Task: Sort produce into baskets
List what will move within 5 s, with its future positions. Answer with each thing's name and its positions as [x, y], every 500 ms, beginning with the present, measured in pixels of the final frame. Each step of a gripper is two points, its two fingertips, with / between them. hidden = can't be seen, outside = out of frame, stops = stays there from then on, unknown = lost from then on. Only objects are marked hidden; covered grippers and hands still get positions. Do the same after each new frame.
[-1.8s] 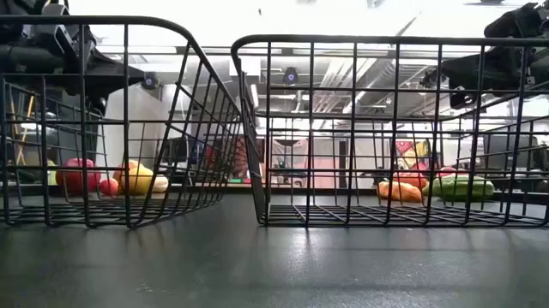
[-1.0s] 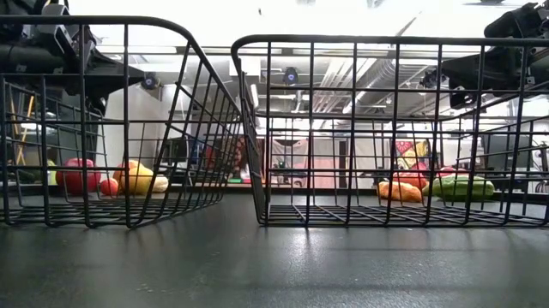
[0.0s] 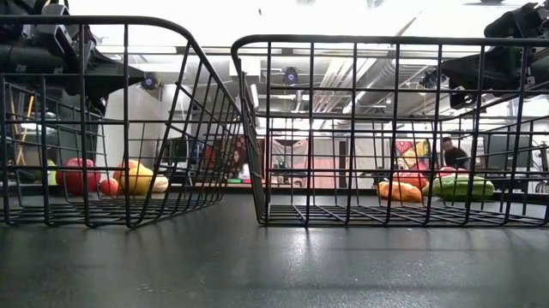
left gripper: [145, 77]/[142, 73] [145, 77]/[142, 73] [145, 77]/[142, 73] [145, 77]/[142, 73] [145, 70]/[143, 66] [140, 37]/[137, 33] [149, 41]/[154, 35] [160, 84]/[172, 78] [151, 126]/[163, 123] [144, 159]/[156, 159] [143, 161]/[157, 161]

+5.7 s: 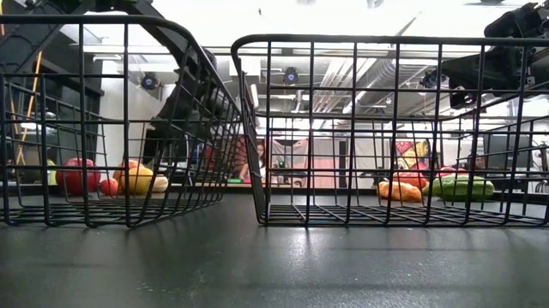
large yellow mango: [140, 180] [140, 180] [140, 180] [142, 180] [144, 180] [178, 130] [160, 19] [146, 19] [167, 170] [141, 175] [136, 178]
left gripper: [142, 163]/[158, 163] [131, 173]/[149, 171] [136, 181]/[149, 177] [140, 187]/[151, 181] [145, 190]/[153, 183] [169, 126]/[191, 131] [137, 10]/[176, 9] [118, 12]/[165, 10] [166, 45]/[129, 12] outside outside
right gripper: [439, 68]/[442, 62] [439, 68]/[442, 62] [439, 68]/[442, 62] [439, 68]/[442, 62] [439, 68]/[442, 62] [439, 68]/[442, 62] [439, 68]/[442, 62] [439, 68]/[442, 62] [439, 68]/[442, 62] [439, 68]/[442, 62] [442, 15]/[453, 15]

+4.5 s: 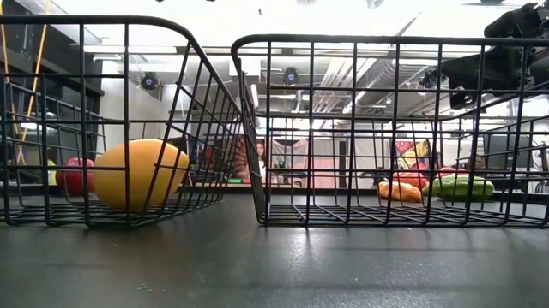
large yellow mango: [141, 175] [136, 178] [124, 180] stops
left gripper: outside outside [189, 4]/[176, 0] outside outside outside [160, 0]/[150, 0] [162, 2]/[152, 0] [161, 3]/[151, 0] outside outside
right gripper: [439, 68]/[442, 62] [442, 15]/[453, 15] outside outside outside outside outside outside outside outside [300, 0]/[309, 15]

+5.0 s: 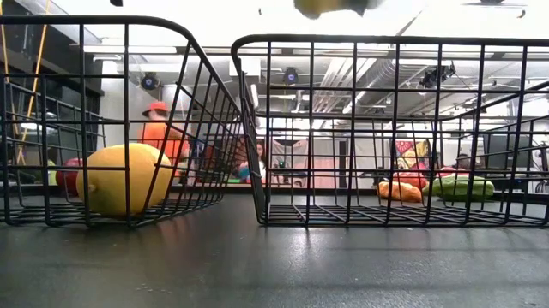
large yellow mango: [124, 180] [124, 180] [124, 180] [95, 174] [91, 176] stops
small yellow lemon: [316, 2] [202, 38] [204, 41] [142, 181] [131, 181] stops
orange carrot: [400, 192] [400, 192] [400, 192] [400, 192] [400, 192] [400, 192] [400, 192] [388, 158] [369, 103] [363, 11] [365, 3]
left gripper: outside outside outside outside [203, 11]/[191, 0] [224, 28]/[210, 0] [225, 31]/[211, 0] [210, 21]/[198, 0] [187, 4]/[177, 0] [204, 3]/[194, 0] [209, 5]/[199, 0]
right gripper: [300, 0]/[309, 15] [182, 17]/[202, 55] [190, 15]/[204, 63] [206, 0]/[208, 55] [308, 56]/[323, 87] [371, 148]/[405, 149] [376, 182]/[413, 179] [371, 159]/[405, 159] [361, 98]/[386, 103] [355, 2]/[378, 13] [361, 0]/[380, 4]

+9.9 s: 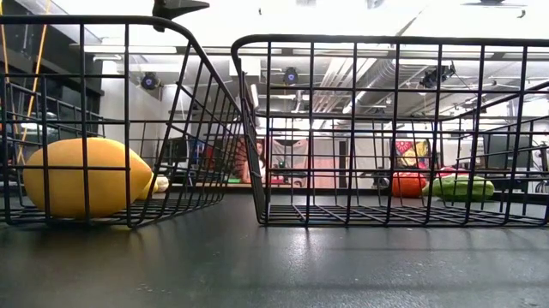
orange carrot: hidden hidden hidden hidden hidden [425, 66] [376, 147] [356, 189] [354, 194] stops
left gripper: [209, 5]/[199, 0] [209, 6]/[199, 0] [209, 6]/[199, 0] [209, 7]/[199, 0] [208, 10]/[198, 0] [207, 14]/[197, 0] [206, 17]/[197, 0] [205, 23]/[197, 0] [212, 36]/[210, 8] [222, 50]/[226, 18] [228, 57]/[237, 24]
right gripper: outside outside outside outside outside [420, 58]/[410, 48] [379, 78]/[377, 49] [350, 44]/[342, 25] [379, 75]/[369, 60] [422, 125]/[411, 111] [457, 167]/[445, 155]

